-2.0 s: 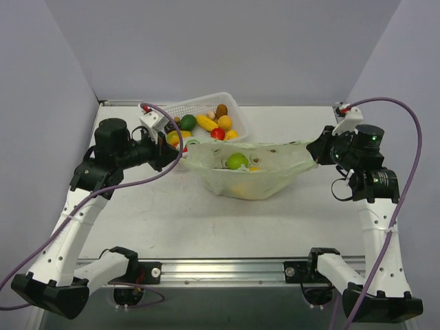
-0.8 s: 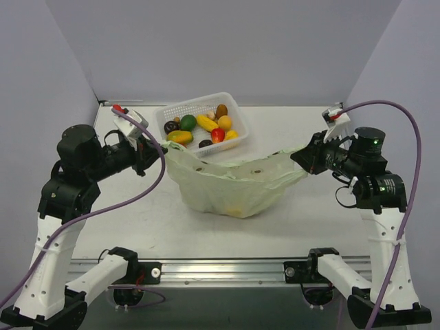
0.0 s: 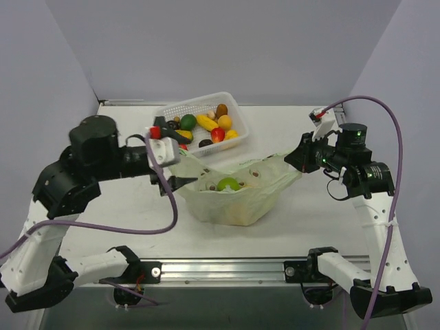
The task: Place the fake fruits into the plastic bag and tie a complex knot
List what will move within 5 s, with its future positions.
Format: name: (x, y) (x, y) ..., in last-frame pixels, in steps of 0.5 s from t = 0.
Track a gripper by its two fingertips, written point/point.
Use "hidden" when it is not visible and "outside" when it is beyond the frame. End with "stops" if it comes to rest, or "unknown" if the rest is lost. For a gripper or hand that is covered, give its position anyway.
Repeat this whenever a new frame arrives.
robot's left gripper: (191, 140)/(199, 175) (244, 178)/(237, 205) (237, 151)/(236, 171) (237, 174)/(237, 174) (237, 179)/(237, 179) (240, 183)/(240, 183) (243, 188)/(243, 188) (241, 184)/(241, 184) (236, 182)/(236, 182) (241, 182)/(241, 182) (235, 169)/(238, 190)
robot's right gripper: (285, 158)/(287, 158) (285, 161)/(287, 161) (283, 168)/(284, 167) (274, 174)/(293, 163) (287, 203)/(306, 174) (277, 202)/(289, 174) (264, 195)/(272, 165) (268, 173)/(269, 171) (265, 183)/(278, 173) (265, 186)/(276, 163) (264, 173)/(265, 172)

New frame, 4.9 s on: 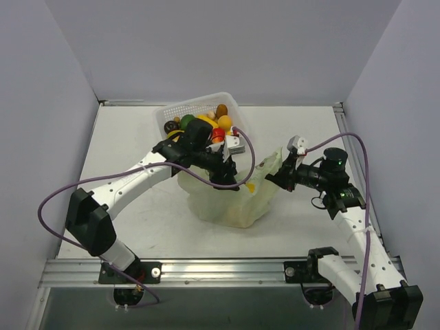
pale green plastic bag: (231, 191) (230, 191) (228, 187) (230, 188) (232, 190) (235, 190) (234, 191) (231, 193) (226, 196) stops
robot's left gripper: (238, 175)/(239, 189) (241, 176)/(241, 203) (242, 169)/(243, 180) (240, 179)/(240, 179) (243, 185)/(243, 185) (234, 174)/(241, 191) (185, 169)/(198, 195) (192, 184)/(208, 197) (196, 160)/(217, 162) (192, 185)/(205, 199) (177, 188)/(199, 188)
robot's right gripper: (264, 175)/(264, 173) (265, 172)/(266, 171) (265, 176)/(266, 175) (265, 188)/(275, 172) (257, 175)/(261, 171) (262, 166)/(264, 166) (259, 171)/(260, 171) (251, 178)/(252, 178) (236, 188)/(237, 188) (236, 184)/(237, 184) (229, 189)/(230, 189)

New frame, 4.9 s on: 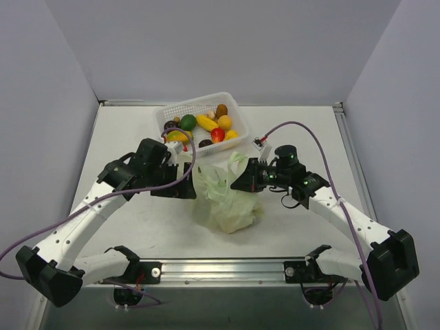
robot's left gripper: (174, 194)/(195, 196) (183, 177)/(205, 172) (187, 171)/(211, 167) (197, 169)/(197, 169) (206, 185)/(206, 185) (204, 179)/(206, 182) (185, 165)/(205, 172) (184, 164)/(204, 169) (193, 175)/(195, 176) (218, 195)/(218, 195) (226, 194)/(226, 194)
robot's right gripper: (231, 186)/(232, 186) (221, 194)/(222, 194) (216, 199)/(217, 198) (220, 197)/(221, 197) (245, 185)/(247, 185) (246, 182)/(247, 181) (242, 188)/(244, 187) (242, 191)/(243, 191) (242, 192)/(243, 191) (236, 182)/(237, 181) (228, 192)/(230, 188)

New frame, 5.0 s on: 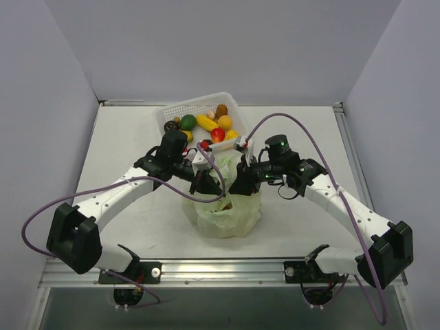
pale green plastic bag: (223, 203) (222, 204) (222, 204) (223, 205) (223, 205) (223, 205) (223, 205) (223, 205) (224, 203) (226, 195) (239, 199)
robot's left gripper: (226, 194)/(226, 194) (226, 196)/(226, 196) (226, 193)/(223, 202) (207, 187)/(207, 195) (225, 191)/(225, 191) (239, 186)/(239, 186) (208, 157)/(210, 168) (216, 152)/(217, 167) (226, 163)/(224, 173) (225, 153)/(225, 153) (233, 186)/(233, 186)
robot's right gripper: (228, 191)/(230, 188) (226, 196)/(228, 189) (227, 191)/(228, 190) (230, 191)/(230, 189) (227, 195)/(229, 190) (224, 203)/(226, 191) (226, 196)/(226, 194) (225, 196)/(225, 194) (226, 196)/(226, 194) (232, 174)/(233, 173) (238, 178)/(239, 178)

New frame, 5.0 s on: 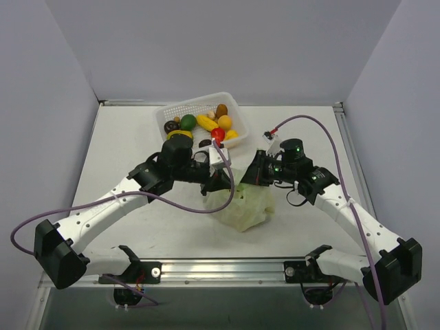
robot's left gripper: (233, 186)/(233, 186) (237, 193)/(237, 193) (236, 191)/(236, 191) (234, 195)/(234, 195) (234, 192)/(234, 192) (248, 189)/(248, 189) (249, 188)/(249, 188) (248, 188)/(248, 188) (249, 186)/(249, 186) (257, 184)/(257, 184) (255, 185)/(255, 185)
robot's right gripper: (238, 178)/(239, 178) (242, 182)/(248, 182) (244, 189)/(251, 182) (240, 184)/(241, 183) (234, 183)/(235, 183) (238, 185)/(249, 181) (269, 168)/(274, 167) (247, 198)/(255, 194) (229, 192)/(238, 189) (228, 191)/(237, 189) (248, 191)/(259, 184)

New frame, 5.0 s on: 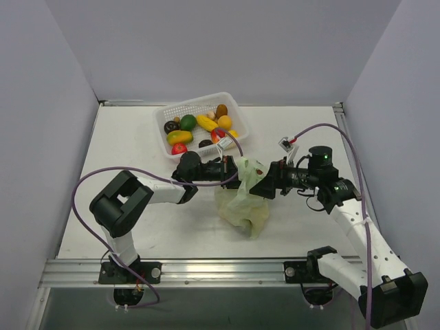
robot's right gripper: (250, 190)/(261, 184) (250, 193)/(251, 192) (241, 201)/(244, 198) (268, 185)/(273, 182) (256, 183)/(264, 179) (244, 181)/(253, 177) (237, 176)/(248, 174) (258, 181)/(265, 178) (260, 185)/(263, 184) stops

